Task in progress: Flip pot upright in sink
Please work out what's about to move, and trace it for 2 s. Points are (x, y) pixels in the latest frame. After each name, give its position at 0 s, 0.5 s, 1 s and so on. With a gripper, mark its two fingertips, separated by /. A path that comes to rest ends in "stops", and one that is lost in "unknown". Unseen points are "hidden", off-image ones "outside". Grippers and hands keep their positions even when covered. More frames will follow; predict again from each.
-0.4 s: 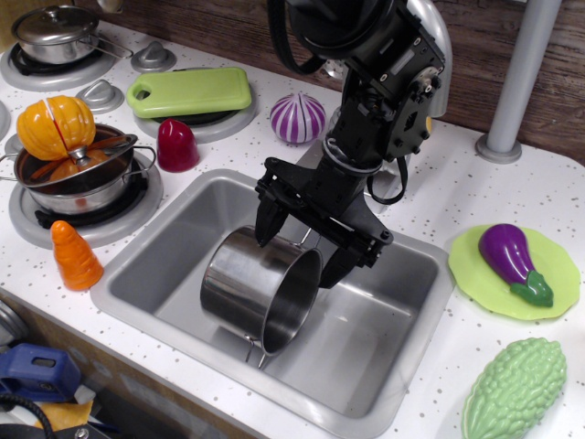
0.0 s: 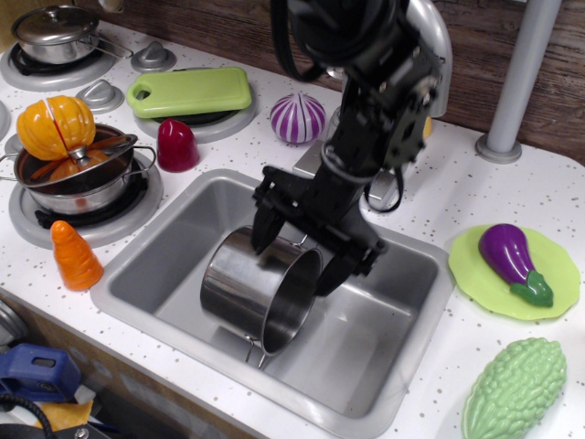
steel pot: (261, 290) (261, 290) (261, 290) (252, 284) (243, 280)
black gripper: (257, 253)/(320, 295) (249, 255)/(299, 304) (243, 252)/(282, 305) (226, 239)/(263, 282) (209, 236)/(241, 262)

